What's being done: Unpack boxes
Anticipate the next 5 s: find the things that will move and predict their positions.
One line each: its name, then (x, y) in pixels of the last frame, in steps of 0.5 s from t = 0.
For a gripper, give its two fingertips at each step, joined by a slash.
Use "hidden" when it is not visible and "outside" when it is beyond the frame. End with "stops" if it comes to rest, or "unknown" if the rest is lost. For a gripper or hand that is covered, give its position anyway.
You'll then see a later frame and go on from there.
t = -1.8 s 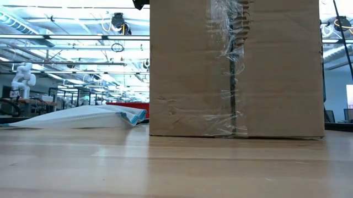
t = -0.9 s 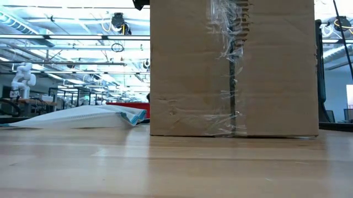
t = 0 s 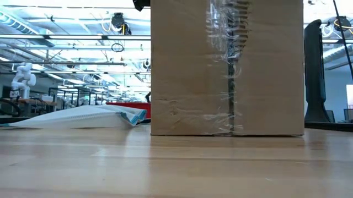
brown cardboard box: (226, 64) (227, 64) (230, 64) (231, 64) (230, 64) (229, 64) (228, 64) (227, 64) (222, 62) (224, 58) (226, 54)
left gripper: (140, 12)/(140, 12) (140, 11)/(140, 11) outside outside outside (131, 45)/(135, 38) (128, 52)/(132, 47) (128, 64)/(132, 60) (138, 74)/(141, 70) (141, 77)/(143, 73) (143, 80)/(146, 76)
right gripper: outside outside outside outside outside (334, 12)/(331, 7) (342, 19)/(339, 14) (347, 34)/(344, 30) (330, 55)/(325, 51) (317, 51)/(313, 47) (304, 47)/(301, 42)

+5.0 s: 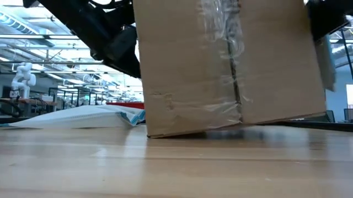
brown cardboard box: (226, 54) (204, 37) (183, 17) (171, 5) (199, 30) (227, 55) (226, 48) stops
left gripper: (143, 80)/(146, 76) outside outside outside outside (108, 28)/(110, 23) (103, 26)/(106, 21) outside outside outside outside

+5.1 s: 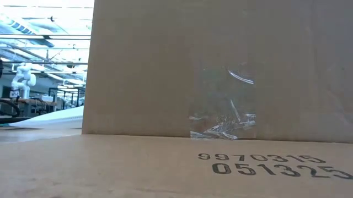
brown cardboard box: (226, 47) (226, 47) (224, 52) (223, 55) (223, 55) (222, 55) (226, 56) (227, 56) (227, 56) (234, 58) (237, 62)

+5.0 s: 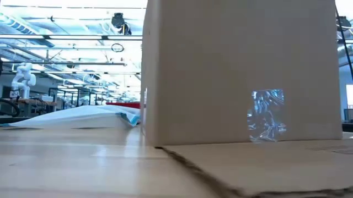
brown cardboard box: (237, 62) (233, 63) (227, 63) (233, 62) (232, 62) (231, 62) (231, 62) (231, 62) (231, 62) (216, 52) (224, 58)

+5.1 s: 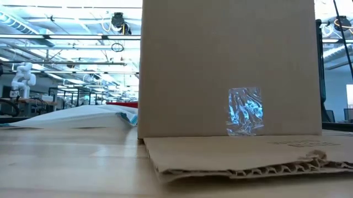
brown cardboard box: (227, 61) (228, 61) (231, 62) (228, 62) (224, 61) (210, 60) (211, 59) (211, 58) (211, 58) (203, 59) (188, 59)
white padded mailer with blue trim: (78, 117) (78, 117) (78, 117) (78, 117) (78, 117) (78, 117) (78, 117) (78, 117) (78, 117) (70, 117) (55, 117)

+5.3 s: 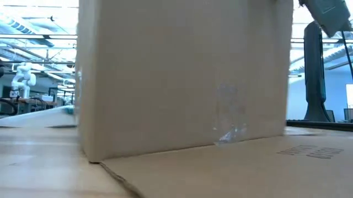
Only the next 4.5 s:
brown cardboard box: (179, 59) (124, 58) (113, 58) (113, 58) (113, 58) (113, 58) (113, 58) (113, 58) (113, 58) (121, 55)

